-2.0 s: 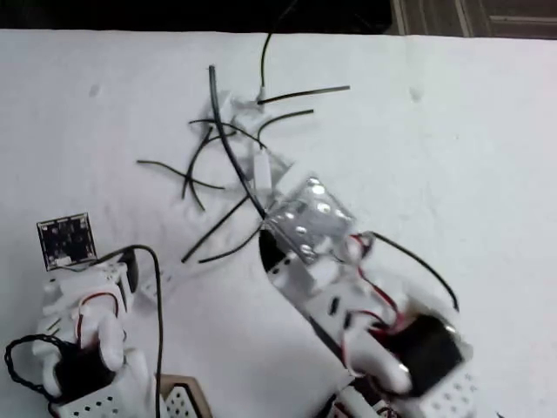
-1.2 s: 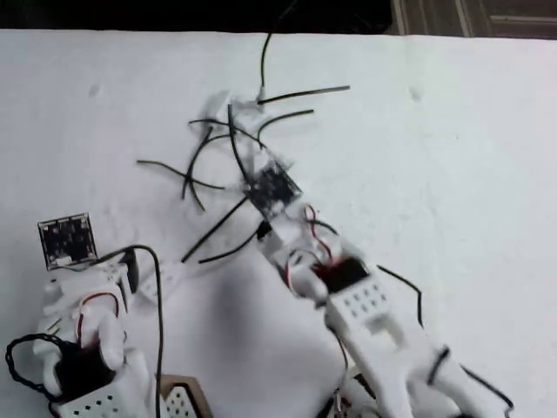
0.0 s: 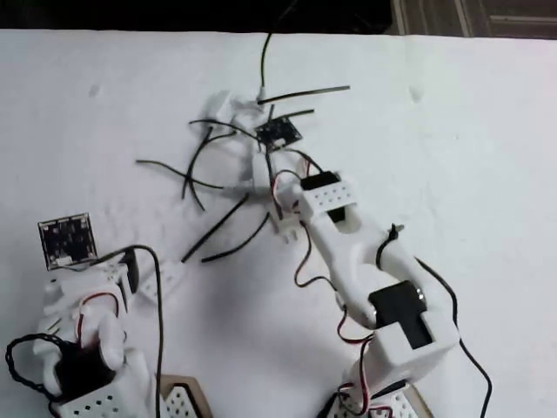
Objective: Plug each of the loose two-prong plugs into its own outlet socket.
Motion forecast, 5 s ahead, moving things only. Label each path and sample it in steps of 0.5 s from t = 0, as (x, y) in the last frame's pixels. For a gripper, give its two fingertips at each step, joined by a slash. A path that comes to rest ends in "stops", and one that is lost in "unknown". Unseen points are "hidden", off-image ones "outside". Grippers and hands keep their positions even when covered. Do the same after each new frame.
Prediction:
white two-prong plug with black wire: (284, 221) (278, 223) (275, 224) hidden (285, 231) (292, 236) (299, 240) (302, 239) (312, 235) (303, 240) (295, 245)
white outlet socket with straight black wire: (160, 282) (160, 282) (160, 282) (160, 282) (160, 282) (160, 282) (160, 282) (161, 280) (203, 249) (209, 248) (215, 247)
white connector with curved black wire: hidden hidden hidden hidden hidden hidden (289, 174) (289, 174) (292, 171) (296, 168) (300, 165)
left gripper: (130, 249)/(116, 253) (130, 249)/(116, 253) (130, 249)/(116, 253) (130, 249)/(116, 253) (137, 255)/(124, 251) (156, 268)/(144, 246) (174, 282)/(164, 241) (168, 291)/(151, 269) (212, 260)/(196, 240) (213, 250)/(194, 231) (213, 239)/(193, 221)
right gripper: (273, 221)/(293, 213) (268, 224)/(288, 216) (265, 224)/(285, 216) (266, 226)/(287, 217) (273, 234)/(294, 224) (280, 239)/(302, 230) (288, 244)/(309, 236) (291, 243)/(312, 235) (300, 239)/(322, 232) (291, 242)/(312, 233) (281, 246)/(302, 235)

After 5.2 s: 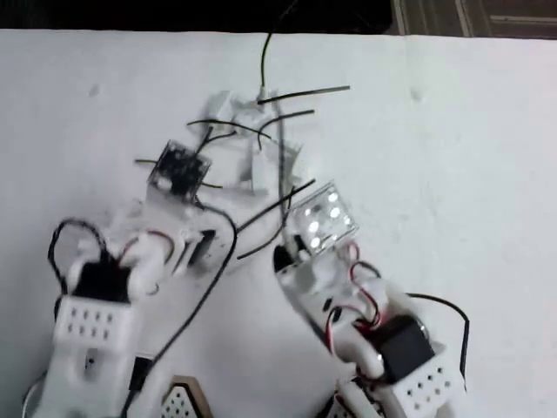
white two-prong plug with black wire: (292, 247) (254, 282) hidden (211, 255) hidden hidden hidden hidden hidden hidden (201, 266)
left gripper: (213, 235)/(192, 218) (215, 236)/(173, 218) (219, 261)/(177, 229) (180, 250)/(139, 234) (122, 236)/(83, 242) (103, 239)/(66, 247) (103, 239)/(66, 247) (103, 239)/(66, 247) (103, 239)/(66, 247) (103, 239)/(66, 247) (124, 233)/(85, 240)
right gripper: (278, 247)/(298, 236) (240, 283)/(261, 270) (219, 295)/(237, 279) (208, 278)/(224, 260) (192, 259)/(208, 242) (190, 245)/(205, 229) (194, 243)/(209, 227) (191, 259)/(207, 243) (192, 266)/(208, 250) (193, 273)/(212, 246) (217, 282)/(234, 248)

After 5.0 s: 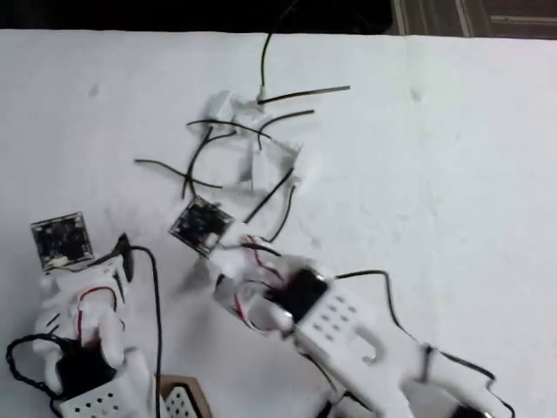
white two-prong plug with black wire: (201, 266) hidden hidden hidden hidden (207, 266) (211, 233) (225, 179) (207, 182) stops
white outlet socket with straight black wire: (215, 256) (216, 256) (216, 256) (217, 256) (218, 256) (218, 256) (215, 239) (222, 186) (217, 185) stops
narrow white socket with bent black wire: (260, 172) (260, 172) (260, 172) (260, 172) (260, 172) (260, 172) (260, 172) (263, 159) stops
left gripper: (124, 233)/(85, 240) (160, 255)/(112, 247) (195, 278)/(139, 254) (223, 294)/(164, 258) (224, 287)/(180, 253) (225, 280)/(195, 248) (224, 253)/(205, 232) (231, 192)/(212, 172) (222, 163)/(200, 139) (190, 145)/(169, 125) (160, 145)/(147, 132)
right gripper: (217, 282)/(234, 248) (238, 274)/(255, 249) (258, 265)/(275, 249) (276, 258)/(292, 249) (280, 255)/(295, 246) (284, 253)/(298, 244) (299, 236)/(312, 230) (299, 233)/(312, 228) stops

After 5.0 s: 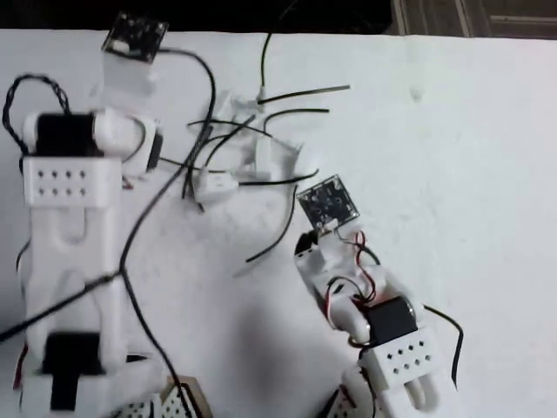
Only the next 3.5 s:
left gripper: (160, 145)/(147, 132) (165, 190)/(151, 183) (164, 224)/(152, 220) (164, 240)/(153, 238) (172, 273)/(160, 268) (173, 281)/(161, 278) (174, 288)/(162, 284) (174, 290)/(162, 287)
right gripper: (304, 234)/(317, 229) (311, 249)/(326, 245) (329, 259)/(345, 255) (335, 265)/(352, 264) (333, 280)/(349, 278) (333, 284)/(350, 283) (334, 290)/(350, 288) (334, 290)/(350, 288)

